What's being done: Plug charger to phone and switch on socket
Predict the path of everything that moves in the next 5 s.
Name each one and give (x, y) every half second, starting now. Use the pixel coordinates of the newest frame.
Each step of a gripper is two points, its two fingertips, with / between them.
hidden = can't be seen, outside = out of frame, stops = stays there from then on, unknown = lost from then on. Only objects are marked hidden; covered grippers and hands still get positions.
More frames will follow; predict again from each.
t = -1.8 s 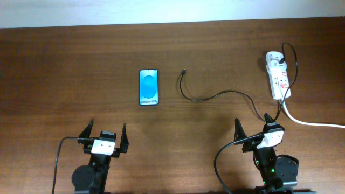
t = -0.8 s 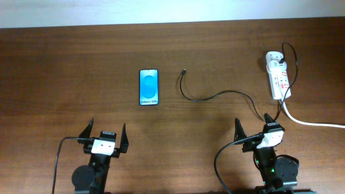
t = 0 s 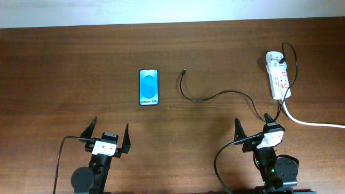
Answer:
blue-screen Galaxy phone: (149, 87) (149, 87) (149, 87) (149, 87) (149, 87) (149, 87) (149, 87) (148, 87) (149, 86) (152, 78) (159, 70)
robot's left gripper: (96, 118)/(126, 124) (98, 116)/(127, 122) (111, 81)/(136, 89) (117, 46)/(143, 52) (126, 48)/(150, 50) (140, 77)/(163, 77) (138, 84)/(161, 84) (138, 86)/(160, 86) (140, 87)/(158, 86) (141, 70)/(159, 69) (146, 79)/(164, 71)

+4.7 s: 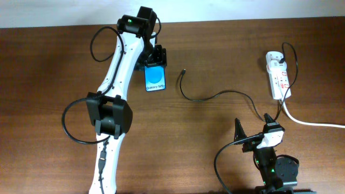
blue-screen Galaxy phone: (154, 73) (163, 68) (172, 64) (177, 66) (176, 77) (175, 84) (208, 63) (210, 48) (197, 51) (203, 48) (208, 31)
robot's left gripper: (146, 69)/(164, 66) (162, 82)/(176, 69) (171, 75)/(179, 55) (172, 72)/(178, 52) (167, 84)/(177, 67) (170, 91)/(182, 75) (174, 66)/(177, 62) (189, 57)/(193, 44) (187, 56)/(193, 43) (198, 44)/(200, 39) (209, 18)/(209, 18)
robot's right gripper: (237, 119)/(265, 114) (238, 118)/(265, 114) (232, 96)/(257, 97) (212, 89)/(226, 93) (185, 78)/(196, 84) (177, 83)/(183, 85) (213, 64)/(213, 64) (217, 44)/(217, 44) (210, 50)/(210, 50) (210, 50)/(210, 51) (214, 35)/(214, 36)

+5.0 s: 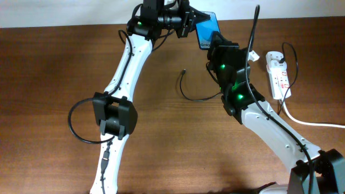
blue-screen Galaxy phone: (208, 31) (202, 32) (156, 46) (151, 54) (151, 55) (153, 55) (165, 44) (172, 29) (181, 22) (184, 24) (185, 24)
black charger cable: (246, 95) (246, 95) (246, 95) (246, 95) (246, 95) (250, 94) (253, 97) (236, 93) (235, 89) stops
robot's left gripper: (209, 18)/(209, 18) (205, 19)/(205, 19) (152, 39)/(152, 39) (150, 42)/(151, 42) (150, 44)/(151, 43) (155, 41)/(155, 41) (173, 38)/(173, 37) (174, 3)/(174, 3) (185, 7)/(185, 7) (189, 8)/(189, 8) (189, 8)/(190, 8)
robot's right gripper: (214, 35)/(214, 36) (207, 30)/(206, 49) (198, 65)/(207, 73) (179, 73)/(188, 77) (176, 77)/(180, 78) (193, 60)/(193, 60) (219, 88)/(219, 88) (174, 72)/(175, 72) (179, 63)/(179, 63) stops

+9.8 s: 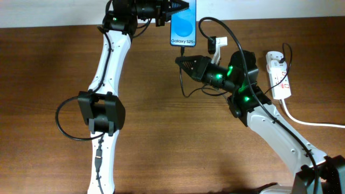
blue-screen Galaxy phone: (183, 23) (184, 22) (181, 28) (176, 56) (169, 79) (163, 86) stops
black charger cable: (234, 89) (235, 89) (232, 94) (230, 101) (233, 106) stops
robot's left gripper: (188, 7)/(188, 6) (189, 7)/(189, 6) (193, 13)/(193, 12) (184, 38)/(184, 38) (170, 72)/(170, 71) (162, 78)/(171, 72) (144, 76)/(159, 70) (117, 31)/(145, 26) stops
robot's right gripper: (178, 59)/(178, 60) (181, 58)/(181, 59) (185, 53)/(189, 56) (187, 75)/(196, 77) (201, 86)/(215, 87) (201, 86)/(215, 87) (201, 87)/(216, 88) (302, 59)/(319, 71) (312, 70)/(326, 82) (291, 73)/(305, 84) (284, 72)/(297, 82)

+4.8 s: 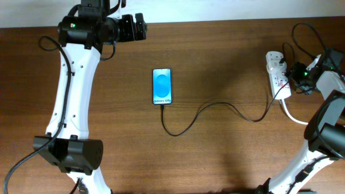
robot's left gripper: (117, 33)/(145, 28) (117, 33)/(145, 28) (118, 33)/(145, 28) (118, 33)/(145, 28) (117, 33)/(144, 28) (116, 33)/(144, 28) (116, 33)/(143, 28) (116, 33)/(143, 28) (116, 33)/(143, 28) (99, 42)/(131, 46) (91, 102)/(123, 109)
robot's right gripper: (286, 73)/(299, 84) (284, 73)/(297, 84) (296, 76)/(311, 87) (290, 25)/(314, 30) (259, 64)/(289, 64) (225, 105)/(250, 104) (238, 111)/(266, 107) (240, 118)/(267, 115) stops

